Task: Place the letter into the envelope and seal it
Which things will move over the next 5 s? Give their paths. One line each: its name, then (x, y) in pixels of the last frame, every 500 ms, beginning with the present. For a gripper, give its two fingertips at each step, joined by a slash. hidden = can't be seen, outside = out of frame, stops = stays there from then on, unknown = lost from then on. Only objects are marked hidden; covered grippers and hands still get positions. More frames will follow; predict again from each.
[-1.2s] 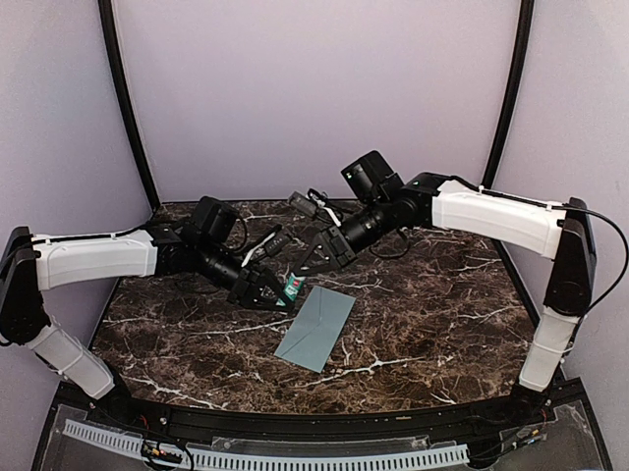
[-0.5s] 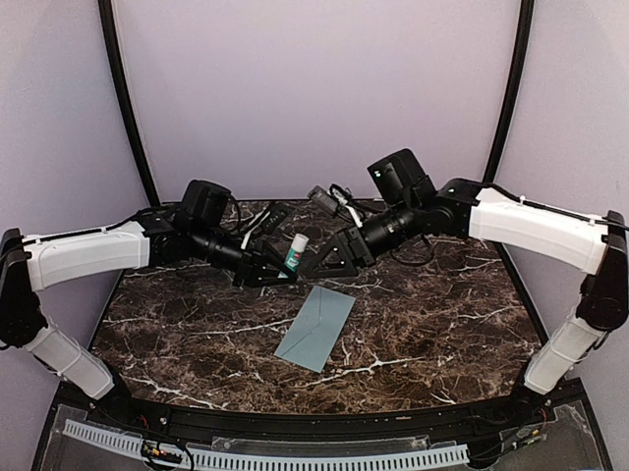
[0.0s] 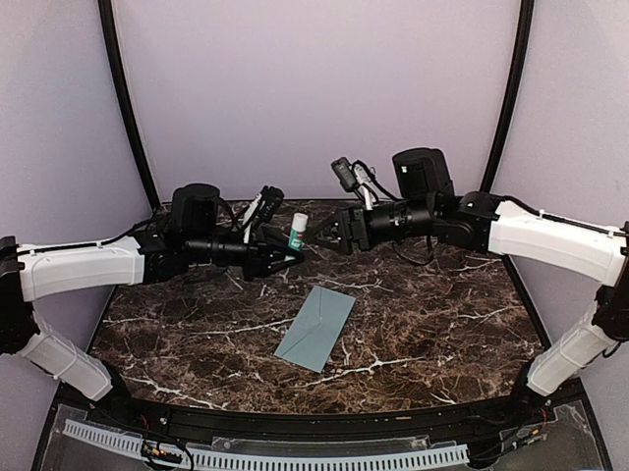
green and white glue stick: (297, 234) (299, 225) (301, 225) (315, 223) (321, 250) (319, 259) stops
robot's left gripper: (299, 251)/(302, 257) (305, 243)/(308, 249) (304, 242)/(308, 249) (253, 218)/(267, 227) (195, 206)/(218, 209) (195, 209)/(217, 211) (196, 211)/(218, 212) (197, 211)/(218, 212) (195, 206)/(216, 205) (174, 220)/(196, 213) (125, 252)/(150, 244)
robot's right gripper: (307, 237)/(323, 232) (294, 236)/(304, 233) (293, 225)/(300, 223) (310, 217)/(318, 215) (318, 244)/(325, 241) (317, 255)/(324, 253) (317, 259)/(326, 256) (310, 260)/(331, 253) (309, 244)/(337, 234) (379, 213)/(409, 211) (475, 234)/(502, 242)

